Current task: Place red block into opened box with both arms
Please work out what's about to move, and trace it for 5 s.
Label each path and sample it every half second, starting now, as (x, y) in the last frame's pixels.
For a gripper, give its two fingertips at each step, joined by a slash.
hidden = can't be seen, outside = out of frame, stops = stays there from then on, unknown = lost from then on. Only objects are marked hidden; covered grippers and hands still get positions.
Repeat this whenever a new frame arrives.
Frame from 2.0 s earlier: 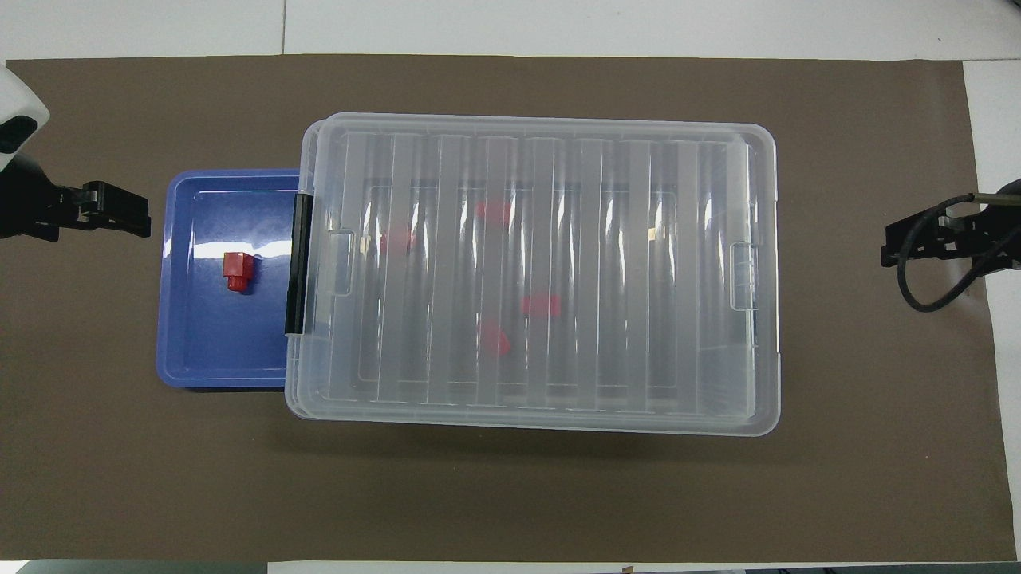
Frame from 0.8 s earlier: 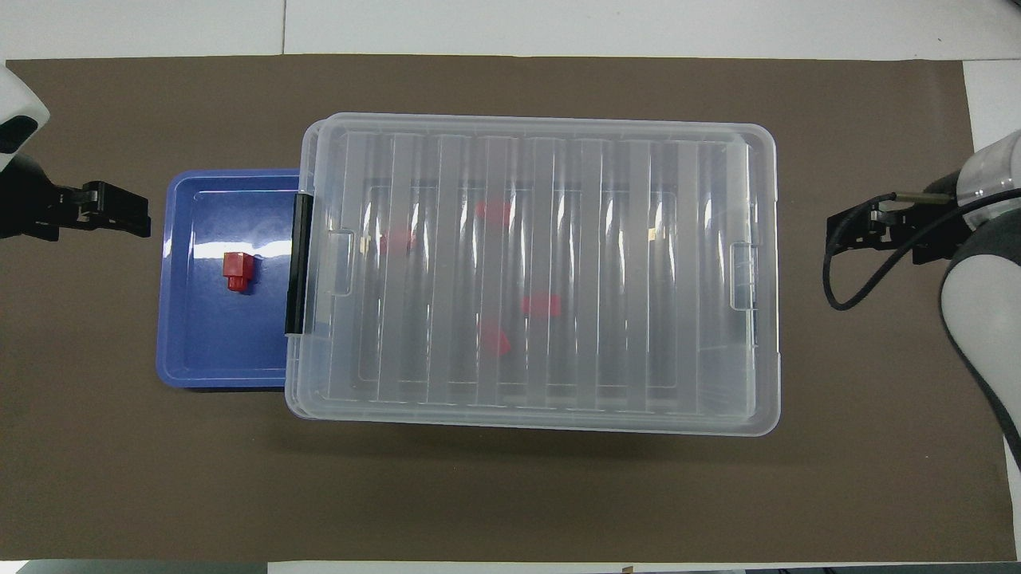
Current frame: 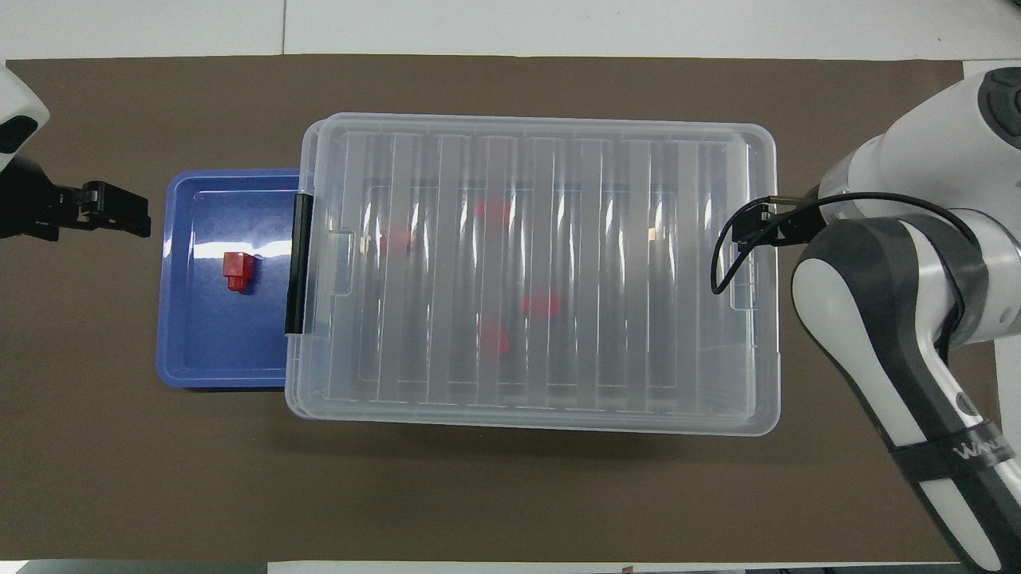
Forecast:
clear ribbed plastic lid: (539, 273) (539, 273) (555, 273) (605, 274) (633, 276) (669, 277) (683, 277) (691, 277) stops
red block: (238, 271) (238, 271) (238, 271) (238, 271) (238, 271) (238, 271) (238, 271) (232, 270) (195, 261) (244, 260) (350, 279)
robot's left gripper: (136, 223)/(48, 228) (135, 223)/(48, 228) (135, 223)/(47, 228) (138, 219)/(52, 224) (177, 219)/(101, 224) (233, 233)/(171, 235) (248, 253)/(192, 254) (244, 267)/(222, 270) (208, 259)/(185, 262) (247, 241)/(221, 244) (370, 270)/(345, 275)
robot's right gripper: (815, 250)/(745, 243) (820, 263)/(751, 257) (850, 260)/(781, 256) (898, 259)/(829, 257) (933, 260)/(865, 261) (962, 261)/(893, 264) (978, 263)/(910, 267) (988, 264)/(920, 269) (995, 261)/(926, 267) (995, 241)/(919, 249) (964, 252)/(879, 256)

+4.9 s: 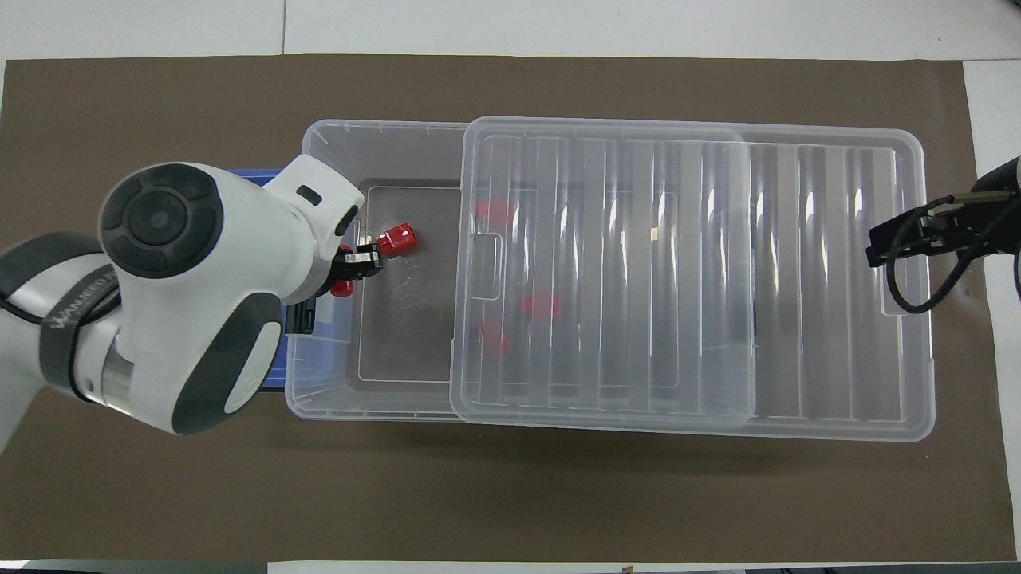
clear ribbed plastic lid: (692, 277) (692, 277) (692, 277) (692, 277) (692, 277) (692, 277) (692, 277) (692, 277) (692, 277) (691, 277) (659, 276)
red block: (343, 276) (396, 295) (400, 311) (408, 319) hidden (378, 309) stops
robot's left gripper: (353, 266)/(328, 270) (404, 281)/(382, 285) (406, 297)/(385, 301) (413, 308)/(390, 312) (428, 293)/(371, 303) (411, 283)/(347, 296) (339, 284)/(265, 297) (251, 255)/(175, 268) (175, 205)/(93, 220) (141, 212)/(56, 226) (142, 212)/(57, 226)
robot's right gripper: (964, 251)/(879, 255) (944, 259)/(858, 259) (947, 258)/(860, 258) (947, 258)/(861, 258) (947, 258)/(861, 258) (947, 258)/(861, 258) (947, 257)/(861, 258) (984, 240)/(934, 244) (968, 256)/(967, 256) (934, 265)/(934, 265) (898, 264)/(898, 264)

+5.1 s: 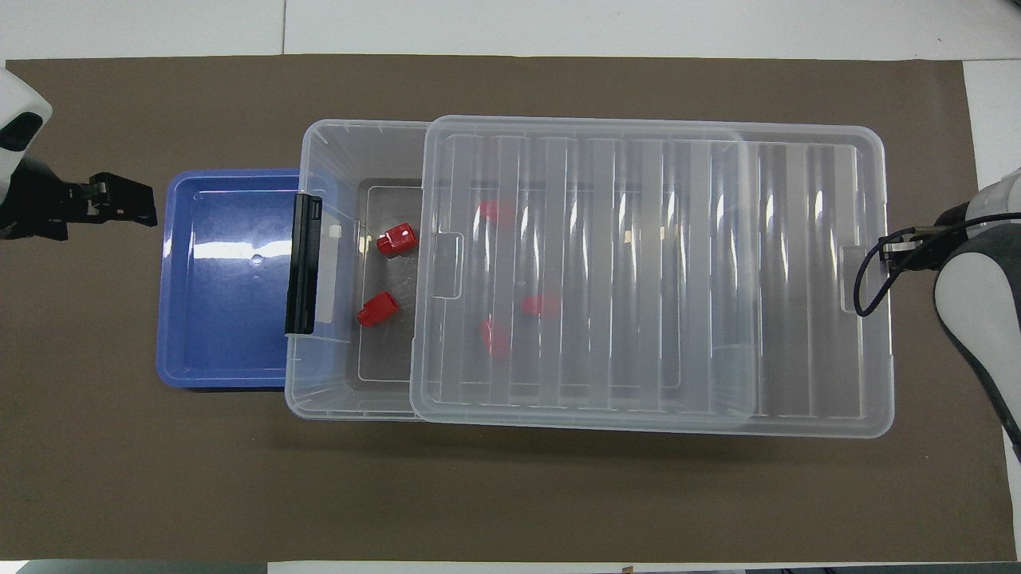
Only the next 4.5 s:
clear ribbed plastic lid: (654, 276) (611, 274) (579, 274) (554, 274) (534, 273) stops
robot's right gripper: (891, 263)/(891, 263) (846, 261)/(845, 261) (814, 261)/(813, 261) (792, 264)/(791, 263) (774, 266)/(774, 266) (781, 269)/(780, 269) (885, 264)/(859, 261) (1001, 258)/(912, 252) (1001, 254)/(911, 249) (992, 251)/(904, 246)

